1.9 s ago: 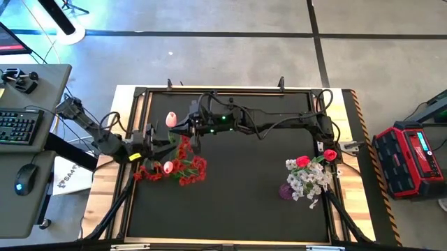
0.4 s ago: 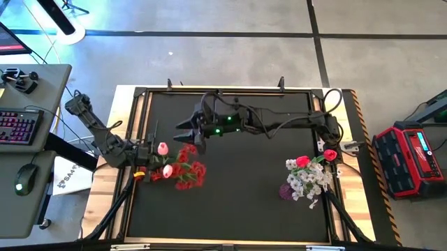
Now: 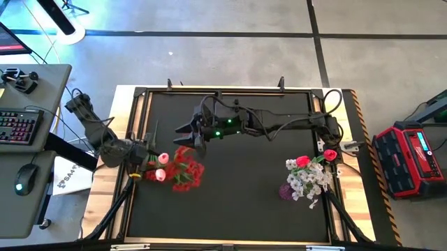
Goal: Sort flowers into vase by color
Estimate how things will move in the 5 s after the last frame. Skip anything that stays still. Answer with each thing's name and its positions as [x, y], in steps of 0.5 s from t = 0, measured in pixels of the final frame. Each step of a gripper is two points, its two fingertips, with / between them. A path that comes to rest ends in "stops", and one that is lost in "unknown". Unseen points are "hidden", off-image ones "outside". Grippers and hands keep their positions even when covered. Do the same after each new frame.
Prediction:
red flower bunch: [150, 162] [150, 162] [150, 162] [150, 162] [150, 162] [150, 162] [149, 162] [151, 153] [155, 130] [156, 108] [161, 84]
left gripper: [158, 165]/[161, 154] [155, 162]/[160, 151] [149, 149]/[154, 142] [154, 145]/[160, 142] [158, 142]/[166, 142] [155, 143]/[162, 143] [153, 144]/[158, 144] [153, 138]/[156, 137] [156, 119]/[159, 118] [161, 98]/[163, 97] [173, 88]/[172, 85]
right gripper: [172, 141]/[175, 130] [172, 144]/[175, 134] [179, 142]/[182, 133] [191, 123]/[193, 114] [203, 104]/[204, 95] [205, 106]/[206, 97] [208, 108]/[208, 99] [209, 108]/[209, 100] [206, 108]/[209, 101] [198, 111]/[202, 104] [194, 111]/[198, 106]

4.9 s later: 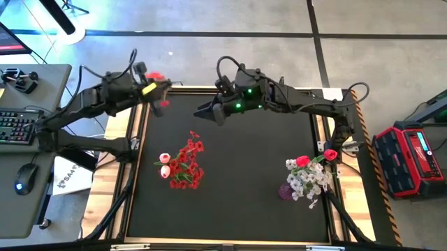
red flower bunch: [158, 85] [176, 78] [191, 82] [192, 77] [195, 71] [199, 65] [200, 66] [201, 66] [203, 65] [204, 68] [187, 81]
left gripper: [171, 84]/[170, 82] [183, 102]/[182, 99] [198, 109]/[197, 106] [197, 111]/[197, 103] [199, 110]/[199, 99] [206, 105]/[206, 93] [205, 101]/[204, 90] [202, 91]/[198, 82] [209, 93]/[203, 83] [209, 95]/[206, 90] [195, 104]/[194, 101]
right gripper: [193, 114]/[197, 108] [200, 99]/[203, 96] [189, 96]/[191, 93] [189, 90]/[191, 88] [191, 86]/[193, 84] [197, 82]/[198, 80] [198, 84]/[199, 82] [198, 82]/[199, 79] [198, 82]/[199, 79] [202, 88]/[203, 82] [205, 88]/[207, 81]

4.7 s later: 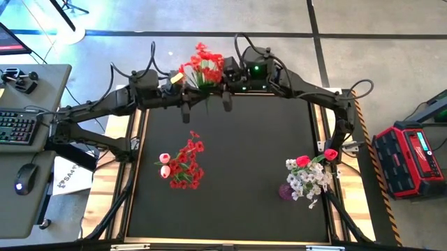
red flower bunch: [204, 70] [175, 89] [146, 108] [146, 119] [152, 128] [151, 130] [154, 133] [156, 135] [156, 146] [160, 151] [161, 153]
left gripper: [209, 96]/[207, 93] [186, 109]/[185, 106] [162, 123]/[162, 120] [161, 134]/[160, 131] [165, 144]/[164, 142] [161, 146]/[161, 144] [166, 149]/[165, 146] [166, 150]/[165, 147] [155, 153]/[157, 141] [141, 146]/[144, 130] [134, 133]/[136, 120]
right gripper: [203, 91]/[205, 83] [205, 86]/[208, 79] [208, 82]/[211, 75] [207, 84]/[211, 79] [206, 89]/[211, 84] [206, 89]/[211, 84] [206, 89]/[211, 84] [206, 90]/[210, 85] [205, 91]/[210, 87] [205, 93]/[209, 88] [220, 101]/[222, 97]

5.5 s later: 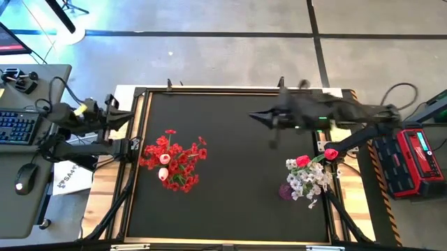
left gripper: [134, 116]/[134, 113] [155, 123]/[154, 121] [163, 131]/[162, 128] [167, 135]/[166, 133] [165, 139]/[164, 137] stops
right gripper: [248, 115]/[249, 113] [268, 121]/[270, 119] [274, 127]/[275, 125] [274, 133]/[275, 131] [275, 134]/[276, 132] [280, 130]/[281, 128] stops

